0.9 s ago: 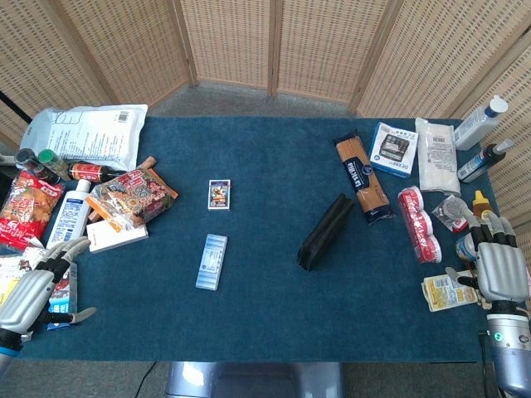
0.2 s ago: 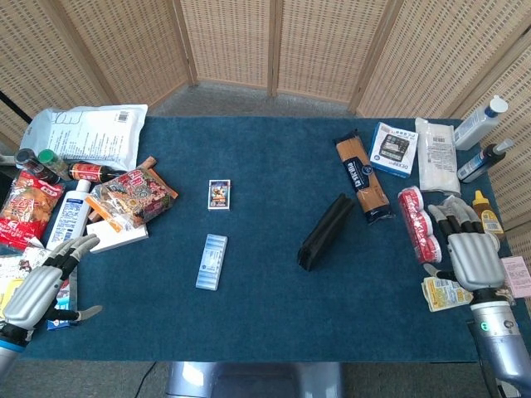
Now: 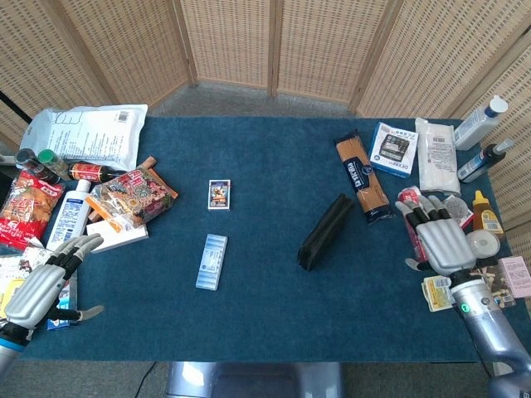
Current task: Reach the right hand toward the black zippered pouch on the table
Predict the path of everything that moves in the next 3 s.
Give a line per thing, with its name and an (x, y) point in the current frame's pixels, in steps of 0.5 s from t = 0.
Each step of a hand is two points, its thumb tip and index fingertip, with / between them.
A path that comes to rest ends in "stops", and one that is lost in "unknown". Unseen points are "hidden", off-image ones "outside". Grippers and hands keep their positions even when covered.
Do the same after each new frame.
black zippered pouch: (326, 231) (326, 231) (326, 231) (334, 240) (337, 233) (336, 216) (334, 200)
left robot hand: (103, 308)/(102, 240) (100, 310)/(100, 241) (96, 309)/(94, 240) (92, 310)/(88, 242) (90, 312)/(86, 243) (90, 314)/(85, 245) (90, 317)/(84, 247)
right robot hand: (407, 261)/(397, 203) (370, 249)/(340, 202) (351, 252)/(316, 211) (350, 254)/(323, 222) (351, 246)/(328, 216) (353, 232)/(333, 199) (356, 218)/(339, 182)

